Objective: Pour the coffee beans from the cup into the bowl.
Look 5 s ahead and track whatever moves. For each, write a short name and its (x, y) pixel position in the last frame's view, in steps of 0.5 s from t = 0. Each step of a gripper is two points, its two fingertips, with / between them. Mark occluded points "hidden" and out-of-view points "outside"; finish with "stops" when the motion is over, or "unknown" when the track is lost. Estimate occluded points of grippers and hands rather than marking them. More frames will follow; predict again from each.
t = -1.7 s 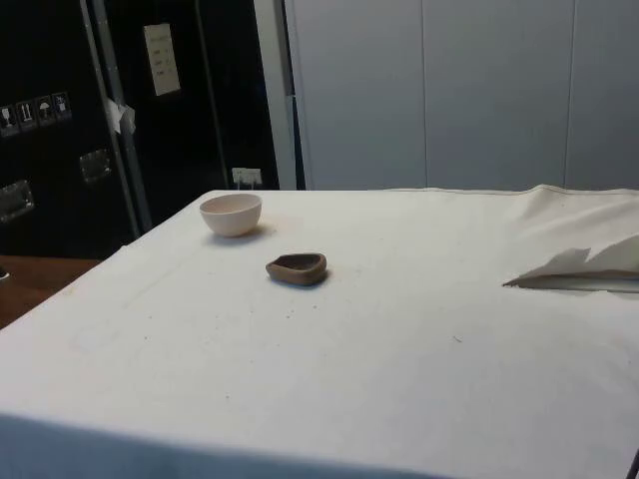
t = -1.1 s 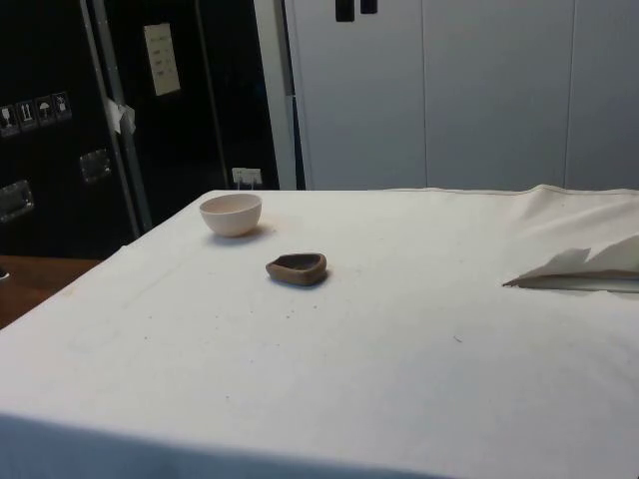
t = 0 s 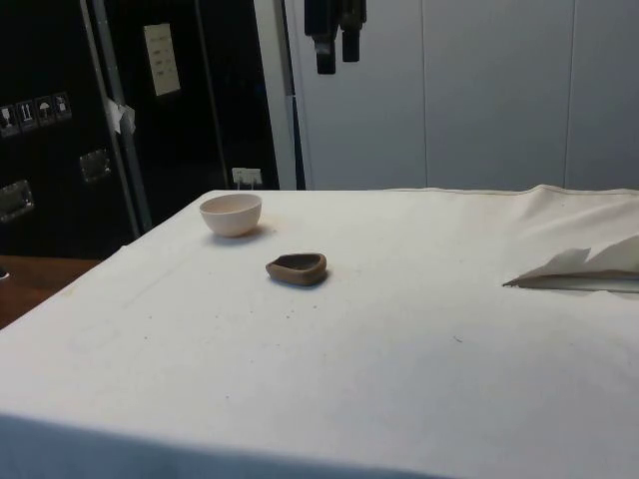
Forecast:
black two-finger gripper: (326, 73)/(350, 61) (327, 90)/(350, 77) (328, 107)/(349, 93) (333, 123)/(347, 107) (339, 138)/(346, 121) (345, 153)/(344, 135) (349, 169)/(344, 150) (353, 184)/(343, 166) (358, 193)/(342, 174) (362, 198)/(340, 179) (365, 205)/(336, 186)

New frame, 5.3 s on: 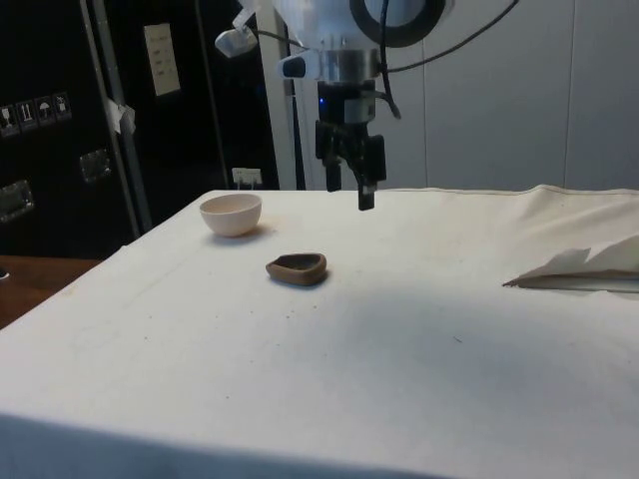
black two-finger gripper: (366, 209)/(333, 191) (367, 218)/(329, 200) (363, 230)/(321, 213) (363, 239)/(318, 224) (365, 241)/(314, 228) (366, 245)/(311, 234) (367, 253)/(310, 243) (365, 258)/(307, 251) (364, 261)/(304, 255) (365, 264)/(306, 259) (365, 264)/(307, 260)

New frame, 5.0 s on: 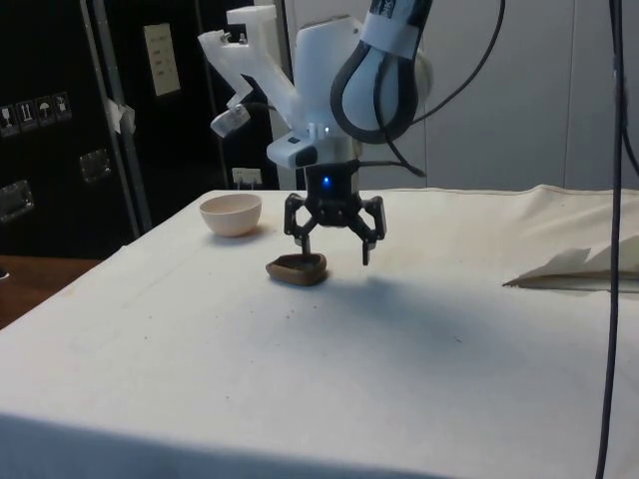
small brown spouted cup: (298, 269) (298, 269) (300, 266) (291, 249) (268, 223) (250, 201) (237, 186) (224, 170) (213, 156) (205, 145) (204, 143)
black two-finger gripper: (365, 264)/(307, 260) (360, 269)/(311, 265) (343, 269)/(319, 266) (321, 254)/(312, 252) (299, 229)/(290, 227) (280, 207)/(271, 205) (265, 192)/(257, 190) (250, 177)/(242, 174) (238, 163)/(230, 160) (230, 153)/(222, 150) (229, 151)/(221, 148)

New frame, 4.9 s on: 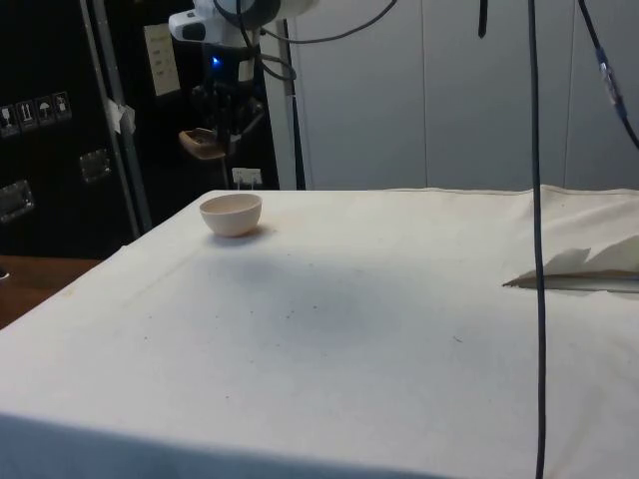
small brown spouted cup: (204, 144) (207, 141) (208, 136) (208, 130) (208, 129) (209, 130) (209, 131) (209, 133) (209, 136) (206, 142) (203, 147)
black two-finger gripper: (229, 152)/(221, 149) (229, 149)/(221, 146) (227, 144)/(220, 141) (224, 139)/(218, 135) (223, 138)/(218, 134) (222, 139)/(218, 135) (222, 140)/(218, 136) (221, 143)/(218, 139) (220, 145)/(218, 141) (216, 150)/(215, 146) (212, 155)/(212, 151)

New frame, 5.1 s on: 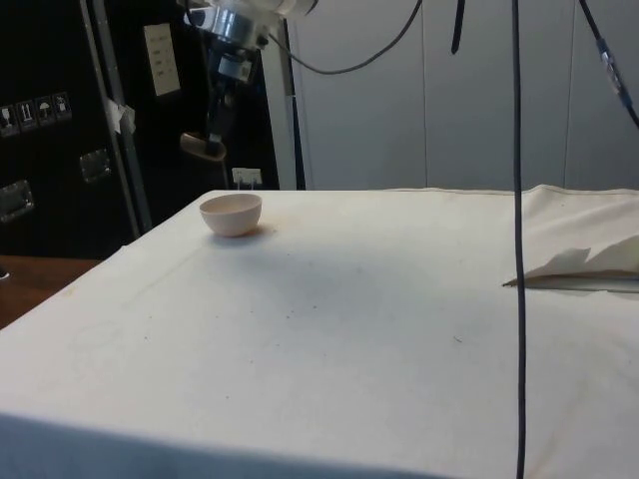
black two-finger gripper: (212, 155)/(212, 151) (209, 152)/(211, 148) (208, 150)/(210, 146) (205, 147)/(207, 143) (202, 144)/(205, 141) (199, 142)/(203, 139) (196, 140)/(201, 138) (194, 139)/(200, 137) (192, 139)/(199, 138) (192, 146)/(199, 145) (195, 143)/(202, 143)

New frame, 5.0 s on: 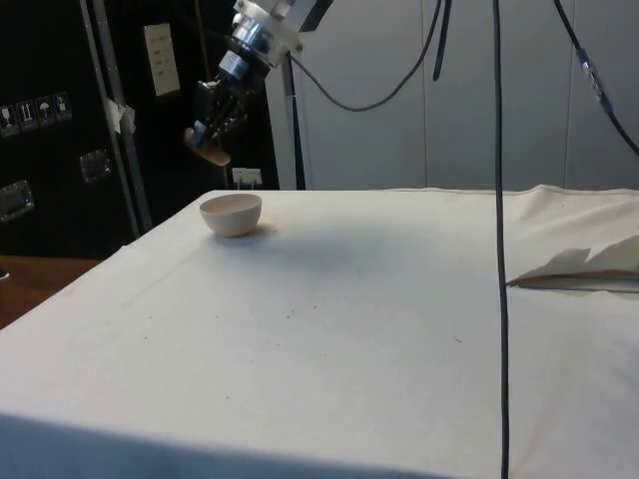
small brown spouted cup: (206, 148) (208, 144) (210, 141) (208, 140) (206, 139) (206, 142) (206, 141) (207, 137) (209, 134) (208, 129) (206, 123)
black two-finger gripper: (195, 143)/(202, 143) (195, 138)/(202, 139) (196, 133)/(203, 135) (194, 130)/(201, 132) (192, 126)/(199, 129) (191, 126)/(198, 129) (191, 122)/(198, 127) (194, 116)/(199, 121) (197, 109)/(202, 115) (198, 104)/(203, 110) (197, 97)/(202, 103)

